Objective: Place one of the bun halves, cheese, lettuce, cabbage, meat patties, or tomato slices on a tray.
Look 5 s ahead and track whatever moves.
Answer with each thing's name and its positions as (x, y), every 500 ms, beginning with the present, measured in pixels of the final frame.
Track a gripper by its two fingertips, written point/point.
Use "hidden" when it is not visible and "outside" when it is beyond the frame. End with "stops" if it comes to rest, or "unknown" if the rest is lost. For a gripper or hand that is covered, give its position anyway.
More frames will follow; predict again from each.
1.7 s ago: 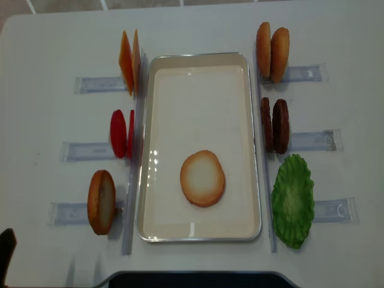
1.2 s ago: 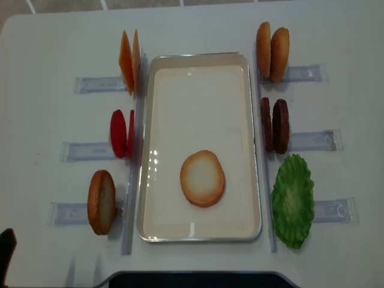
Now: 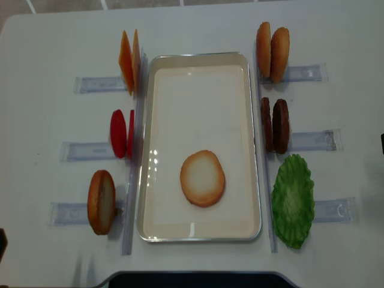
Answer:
round green lettuce leaf: (294, 199) (294, 199) (294, 199) (294, 199) (294, 199) (293, 198) (293, 195) (257, 171) (207, 161) (178, 172) (180, 173)
right gripper: outside outside (306, 172)/(314, 189) (282, 176)/(295, 191) (275, 178)/(289, 191) (279, 179)/(289, 187) (282, 178)/(288, 181) (253, 158)/(258, 161) (211, 149)/(215, 153) (182, 160)/(185, 163) (184, 159)/(188, 163)

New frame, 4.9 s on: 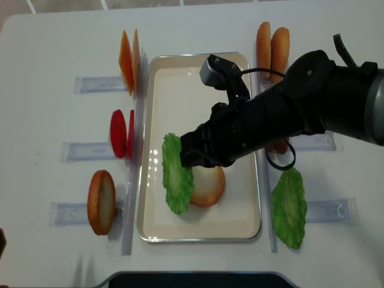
round green lettuce leaf: (178, 173) (187, 172) (196, 172) (199, 173) (202, 174) (205, 176) stops
right gripper: (182, 160)/(185, 164) (191, 156)/(196, 163) (201, 151)/(206, 161) (220, 138)/(225, 148) (239, 125)/(244, 135) (258, 112)/(263, 121) (353, 111)/(358, 124) outside outside outside outside

